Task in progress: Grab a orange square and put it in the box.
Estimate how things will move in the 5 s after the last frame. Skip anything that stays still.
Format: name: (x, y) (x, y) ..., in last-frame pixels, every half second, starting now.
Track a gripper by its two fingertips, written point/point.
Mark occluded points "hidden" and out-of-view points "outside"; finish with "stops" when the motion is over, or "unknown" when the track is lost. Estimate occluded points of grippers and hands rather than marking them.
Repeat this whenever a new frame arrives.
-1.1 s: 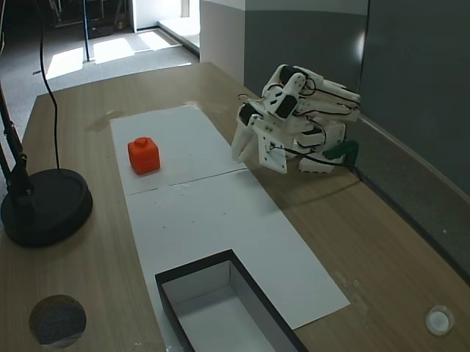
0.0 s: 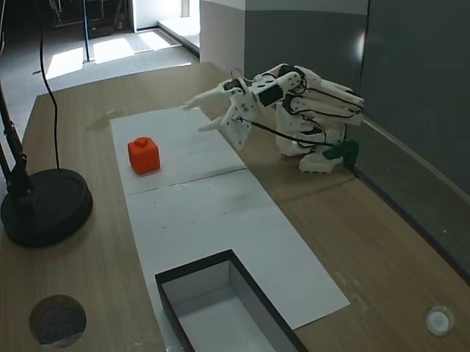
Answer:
orange plastic cube: (144, 155) (144, 155) (144, 155) (144, 155) (146, 156) (148, 82) (222, 169) (221, 238) (211, 267) (200, 296) (198, 302)
white robot gripper: (184, 108)/(199, 130) (157, 109)/(191, 126) (137, 125)/(177, 136) (121, 151)/(159, 155) (134, 155)/(158, 155) (137, 71)/(170, 82) (218, 162)/(234, 160) (216, 219)/(230, 207) (204, 218)/(219, 201) (193, 217)/(209, 196) outside

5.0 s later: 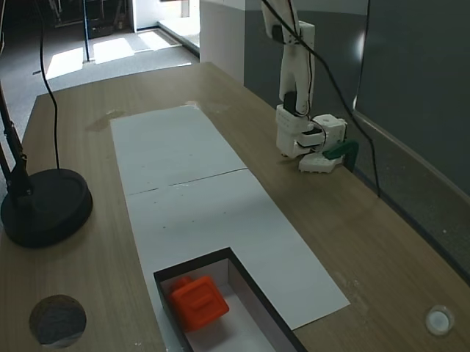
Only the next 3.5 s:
white robot gripper: outside (248, 2)/(251, 6) (239, 30)/(242, 37) (224, 38)/(224, 45) (207, 101)/(209, 105) (215, 120)/(218, 123) (224, 138)/(227, 142) (232, 156)/(236, 160)

